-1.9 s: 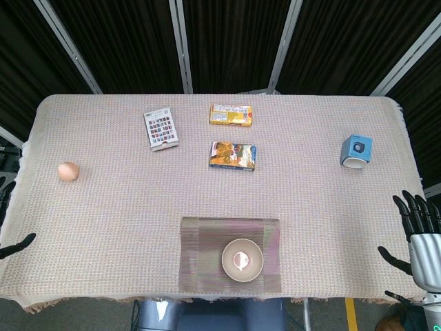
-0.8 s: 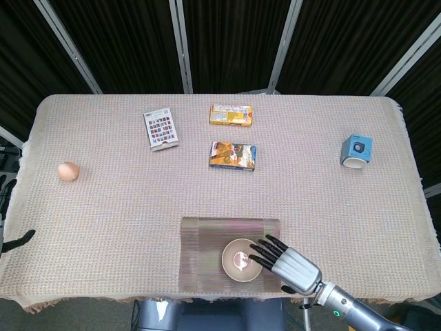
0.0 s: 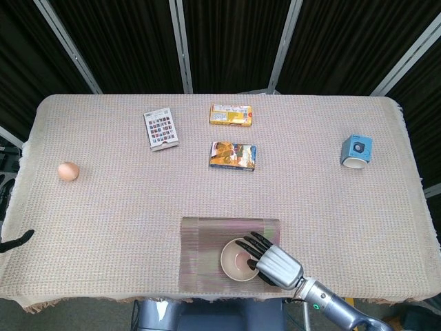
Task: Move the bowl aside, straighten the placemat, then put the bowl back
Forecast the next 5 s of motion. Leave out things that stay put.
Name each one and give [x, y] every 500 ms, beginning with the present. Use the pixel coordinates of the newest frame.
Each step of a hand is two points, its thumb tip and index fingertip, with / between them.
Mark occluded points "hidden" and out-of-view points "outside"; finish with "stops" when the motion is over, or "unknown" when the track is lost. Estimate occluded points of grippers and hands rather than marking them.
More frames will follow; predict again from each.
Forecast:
beige bowl: [241, 259] [248, 230] [291, 181] [314, 185] [327, 203] [326, 200] stops
left robot hand: [33, 231]/[14, 179] [33, 232]/[14, 180] [33, 232]/[14, 181] [34, 232]/[16, 181] [40, 234]/[23, 183] [102, 259]/[110, 221] [148, 280]/[171, 256] [165, 290]/[187, 277] [172, 291]/[194, 277] [177, 292]/[200, 279] [183, 289]/[201, 279]
right robot hand: [259, 274]/[250, 266] [266, 246]/[263, 241] [304, 201]/[302, 194] [325, 201]/[323, 194] [332, 223]/[327, 179] [349, 238]/[352, 191] [360, 247]/[368, 197] [362, 246]/[371, 195] [362, 245]/[372, 194] stops

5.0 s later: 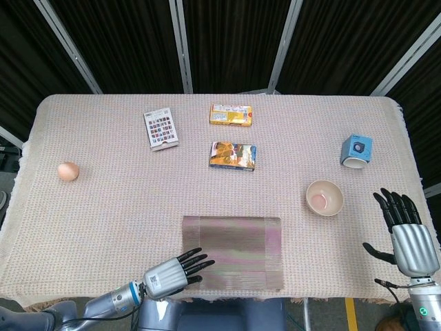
brown woven placemat: [232, 254] [233, 254] [234, 253] [234, 253] [234, 252] [231, 251] [231, 227] [203, 205] stops
left robot hand: [183, 289]/[201, 279] [185, 291]/[203, 281] [187, 290]/[204, 282] [190, 287]/[201, 282] [194, 279]/[199, 277] [197, 232]/[203, 227] [177, 170]/[181, 165] [134, 157]/[136, 152] [105, 176]/[97, 128] [52, 208]/[36, 159] [47, 217]/[30, 166]
right robot hand: [364, 244]/[374, 194] [364, 244]/[374, 194] [364, 244]/[374, 194] [365, 244]/[375, 194] [365, 244]/[376, 193] [367, 241]/[379, 191] [371, 239]/[384, 188] [367, 242]/[376, 192] [334, 252]/[327, 206] [297, 255]/[274, 221] [281, 250]/[257, 221]

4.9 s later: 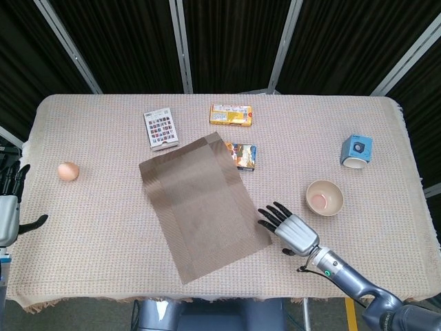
brown woven placemat: [204, 206] [204, 206] [202, 205] [201, 204] [201, 203] [201, 203] [204, 211] [226, 226] [237, 221] [239, 214] [248, 221]
left robot hand: [47, 217]/[30, 165] [48, 217]/[31, 166] [49, 217]/[33, 166] [50, 217]/[34, 166] [51, 218]/[36, 167] [51, 218]/[36, 167] [53, 219]/[39, 168] [57, 221]/[43, 169] [56, 220]/[43, 169] [54, 220]/[41, 169] [66, 224]/[61, 174]
right robot hand: [283, 250]/[259, 221] [273, 248]/[250, 220] [264, 245]/[243, 216] [260, 240]/[242, 216] [260, 238]/[247, 222] [258, 238]/[249, 229] [263, 248]/[257, 242] [290, 257]/[283, 251] [294, 217]/[287, 211] [288, 186]/[280, 179] [314, 163]/[296, 145]

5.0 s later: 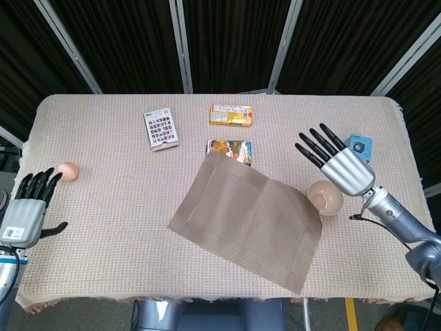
brown woven placemat: [248, 221] [248, 221] [248, 221] [248, 221] [248, 221] [249, 221] [248, 221] [245, 225] [234, 236] [227, 243] [225, 243]
left robot hand: [66, 224]/[61, 174] [115, 225]/[123, 189] [156, 225]/[174, 203] [164, 227]/[181, 208] [171, 228]/[188, 212] [176, 227]/[189, 216] [177, 230]/[184, 224] [173, 242]/[178, 235] [163, 267]/[168, 261] [158, 285]/[172, 269] [147, 275]/[171, 238]
right robot hand: [314, 163]/[296, 145] [335, 206]/[332, 170] [356, 240]/[362, 191] [356, 238]/[365, 189] [357, 237]/[367, 187] stops

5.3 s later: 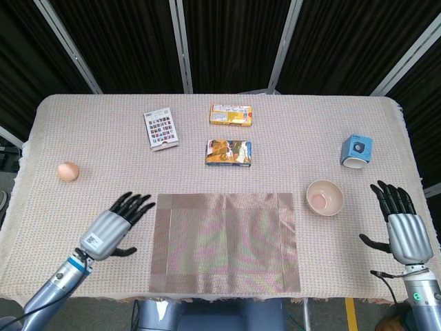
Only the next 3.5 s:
beige bowl: [325, 198] [325, 198] [325, 199] [325, 199] [308, 197] [257, 215] [232, 236] [229, 237]
left robot hand: [136, 250]/[154, 204] [83, 209]/[77, 159] [60, 201]/[44, 150] [61, 201]/[45, 150] [62, 202]/[47, 151] [63, 203]/[47, 152] [60, 202]/[43, 151] [57, 206]/[40, 154]
right robot hand: [360, 235]/[371, 185] [349, 235]/[352, 190] [336, 230]/[336, 203] [326, 220]/[328, 215] [311, 218]/[311, 212] [272, 234]/[267, 226] [249, 250]/[238, 238] [267, 249]/[237, 217]

